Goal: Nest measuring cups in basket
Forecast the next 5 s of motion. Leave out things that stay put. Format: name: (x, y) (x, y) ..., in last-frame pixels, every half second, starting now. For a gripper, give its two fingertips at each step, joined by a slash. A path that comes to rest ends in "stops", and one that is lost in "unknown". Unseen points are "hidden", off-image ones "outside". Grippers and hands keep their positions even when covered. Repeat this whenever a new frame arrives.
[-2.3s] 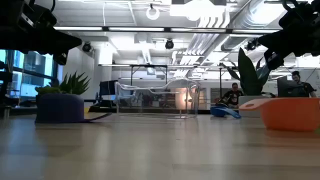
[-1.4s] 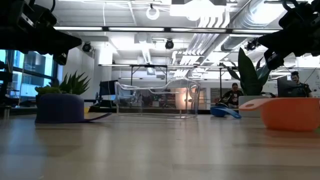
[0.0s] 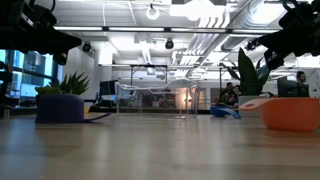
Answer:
robot's left gripper: (81, 43)/(81, 43) (81, 43)/(81, 43) (81, 43)/(81, 43) (81, 43)/(81, 43) (81, 43)/(81, 43) (82, 43)/(81, 43) (81, 43)/(81, 43) (82, 27)/(82, 27) (66, 59)/(66, 59) (36, 98)/(36, 98) (46, 110)/(46, 110)
robot's right gripper: (259, 41)/(259, 41) (259, 41)/(259, 41) (259, 41)/(259, 41) (258, 26)/(258, 26) outside (208, 5)/(208, 7) (160, 27)/(170, 49) (120, 68)/(136, 89) (109, 89)/(124, 108) (112, 89)/(125, 107) (113, 90)/(126, 108)

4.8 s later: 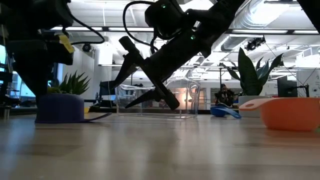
purple measuring cup: (63, 109) (76, 109) (79, 110) (82, 110) (84, 109) (85, 109) (97, 100) (115, 85) (134, 70) (127, 56) (114, 39)
robot's left gripper: (47, 104)/(47, 104) (52, 112)/(52, 112) (52, 116)/(52, 116) (57, 114)/(57, 114) (59, 113)/(59, 113) (60, 113)/(60, 113) (61, 113)/(61, 113) (39, 98)/(39, 98) (88, 4)/(88, 4) (89, 2)/outside (97, 20)/outside
robot's right gripper: (113, 89)/(126, 107) (113, 95)/(129, 113) (120, 101)/(136, 118) (123, 103)/(139, 119) (124, 105)/(140, 119) (127, 109)/(137, 118) (119, 116)/(129, 126) (127, 112)/(127, 113) (172, 41)/(172, 41) (138, 31)/(138, 31) (132, 14)/(132, 14)

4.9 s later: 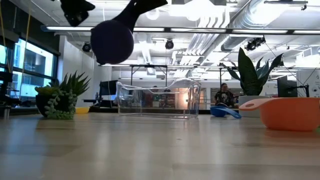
purple measuring cup: (114, 39) (113, 37) (110, 33) (74, 66) (78, 82) (126, 76) (154, 85) (151, 98) (150, 104) (150, 105) (150, 107)
robot's left gripper: (95, 11)/outside (101, 39)/(88, 18) (96, 34)/(95, 33) (65, 66)/(64, 66) (66, 87)/(65, 88) (135, 66)/(135, 66) (150, 89)/(149, 89) (143, 104)/(142, 104) (143, 104)/(141, 105) (150, 93)/(145, 95) (147, 67)/(147, 68)
robot's right gripper: (132, 15)/(132, 15) (131, 13)/(131, 13) (129, 10)/(129, 9) (169, 18)/(169, 21) (210, 30)/(215, 38) (210, 27)/(216, 36) (205, 25)/(213, 33) (200, 21)/(209, 30) (200, 20)/(209, 29) stops

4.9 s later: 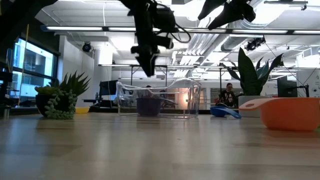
orange measuring cup: (288, 113) (288, 113) (288, 113) (288, 113) (288, 113) (287, 113) (285, 113) (283, 112) (292, 114) (219, 28) (162, 27)
robot's left gripper: (150, 74)/(148, 75) (149, 20)/(150, 12) outside outside outside outside outside outside outside outside outside
robot's right gripper: (199, 19)/(208, 28) (203, 20)/(211, 31) (202, 20)/(211, 31) (209, 17)/(220, 31) (302, 57)/outside (302, 87)/outside (290, 106)/outside (289, 118)/outside (315, 113)/outside (229, 17)/(230, 17) (167, 24)/(168, 24)

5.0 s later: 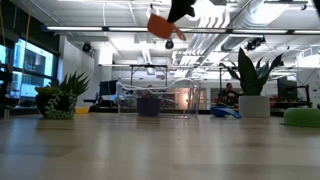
orange measuring cup: (162, 27) (161, 75) (154, 85) (151, 93) (145, 104) stops
robot's left gripper: outside outside outside outside outside outside outside outside outside outside (84, 3)/outside
robot's right gripper: (167, 24)/(168, 24) (161, 68)/(161, 68) (155, 77)/(155, 77) (154, 83)/(154, 83) (151, 80)/(152, 79) (164, 50)/(166, 54) outside/(182, 0) outside/(184, 5) stops

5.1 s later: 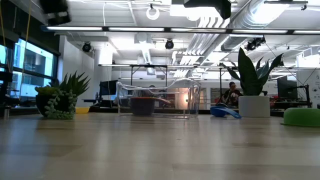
teal measuring cup: hidden hidden hidden hidden hidden (9, 52) (94, 8) (123, 10) (134, 14) hidden hidden
robot's left gripper: (57, 14)/outside outside outside outside outside outside outside outside outside outside outside
robot's right gripper: outside/(184, 5) outside/(186, 9) (187, 8)/(191, 19) (186, 14)/(190, 25) (185, 15)/(189, 26) (184, 14)/(188, 25) outside outside outside/(151, 16) outside outside

